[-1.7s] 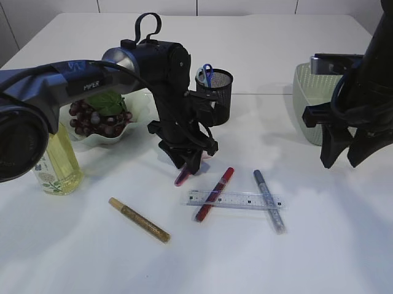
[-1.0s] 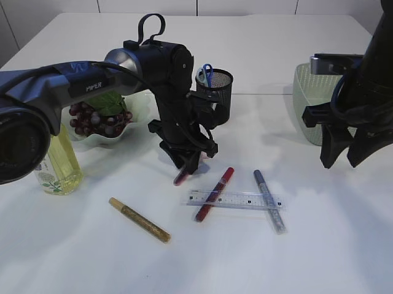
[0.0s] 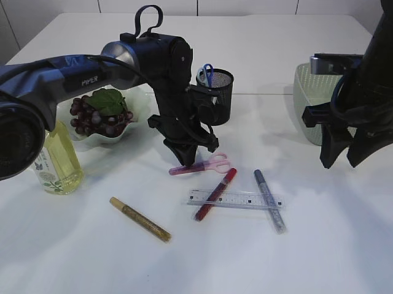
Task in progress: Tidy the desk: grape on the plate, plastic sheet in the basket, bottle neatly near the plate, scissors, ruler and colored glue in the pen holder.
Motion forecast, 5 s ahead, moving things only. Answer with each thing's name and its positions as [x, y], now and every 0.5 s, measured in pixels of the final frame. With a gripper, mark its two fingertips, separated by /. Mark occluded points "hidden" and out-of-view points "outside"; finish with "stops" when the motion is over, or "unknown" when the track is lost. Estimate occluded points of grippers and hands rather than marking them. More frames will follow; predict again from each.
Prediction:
robot's left gripper: [189, 162]/[190, 163] [185, 160]/[187, 161] [185, 148]/[195, 154] [184, 146]/[192, 155] [190, 147]/[196, 157] [188, 150]/[194, 161] [185, 152]/[191, 163] [193, 158]/[198, 170] [195, 163]/[199, 176] [198, 161]/[202, 174] [193, 159]/[196, 172]

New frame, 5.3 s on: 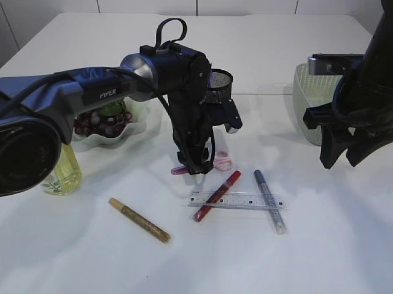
pink scissors: [204, 165] [204, 165] [204, 167] [204, 172] [197, 169] [187, 165] [186, 160] [184, 154] [184, 139] [190, 122] [199, 115]
robot's left gripper: [193, 158]/[196, 171] [203, 158]/[206, 171] [205, 162]/[208, 176] [205, 168]/[208, 180] [201, 169]/[202, 174] [185, 163]/[189, 166] [178, 156]/[183, 158] [182, 152]/[188, 153] [184, 136]/[189, 138] [188, 121]/[194, 122] [197, 112]/[203, 113]

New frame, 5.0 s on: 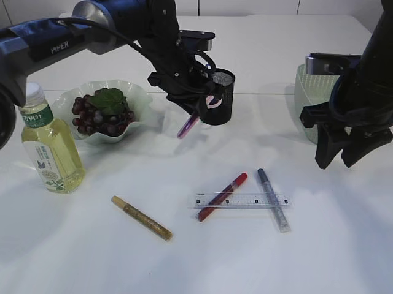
pink scissors: [200, 115] [189, 119] [180, 120] [171, 119] [189, 77] [199, 30] [206, 30] [211, 33] [214, 41] [216, 48] [216, 47]
robot's left gripper: [198, 112]/[204, 113] [185, 119]/[191, 121] [179, 121]/[186, 122] [170, 116]/[176, 117] [187, 75]/[193, 76] [198, 32]/[205, 32] [203, 29]/[209, 30] [212, 29]/[219, 30] [215, 38]/[222, 39] [216, 46]/[222, 46] [216, 46]/[222, 47]
robot's right gripper: [321, 164]/[344, 163] [321, 164]/[344, 163] [320, 164]/[344, 163] [319, 164]/[342, 163] [318, 164]/[342, 163] [318, 164]/[342, 162] [314, 158]/[337, 157] [313, 156]/[336, 155] [312, 153]/[335, 152] stops

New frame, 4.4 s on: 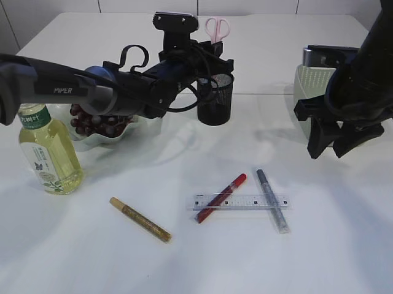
pink scissors: [216, 48] [216, 48] [216, 47] [216, 49] [216, 52] [215, 68] [212, 92] stops
robot's left gripper: [216, 46]/[222, 47] [216, 46]/[222, 47] [216, 46]/[222, 47] [216, 46]/[223, 47] [215, 49]/[224, 49] [215, 51]/[224, 52] [218, 42]/[227, 42] [217, 48]/[227, 49] [209, 39]/[220, 40] [163, 20]/[176, 20] outside
robot's right gripper: [312, 153]/[335, 152] [311, 152]/[334, 151] [311, 152]/[334, 151] [311, 152]/[334, 151] [311, 152]/[334, 150] [311, 152]/[334, 150] [311, 151]/[334, 150] [311, 151]/[334, 150] [313, 136]/[336, 135] [308, 103]/[330, 102] [273, 113]/[293, 108]

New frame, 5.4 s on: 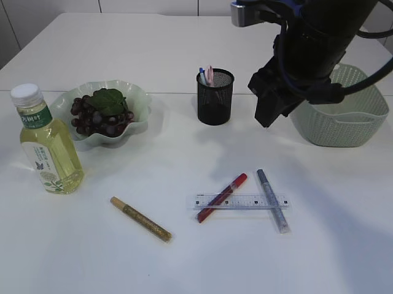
robot's right gripper: [263, 121]/[280, 111] [261, 123]/[286, 108] [257, 146]/[269, 124] [272, 197]/[273, 171] [266, 213]/[266, 188] [255, 207]/[256, 182] [253, 215]/[254, 190] [253, 218]/[253, 193] [253, 218]/[254, 193] [252, 214]/[252, 189] [253, 215]/[253, 190]

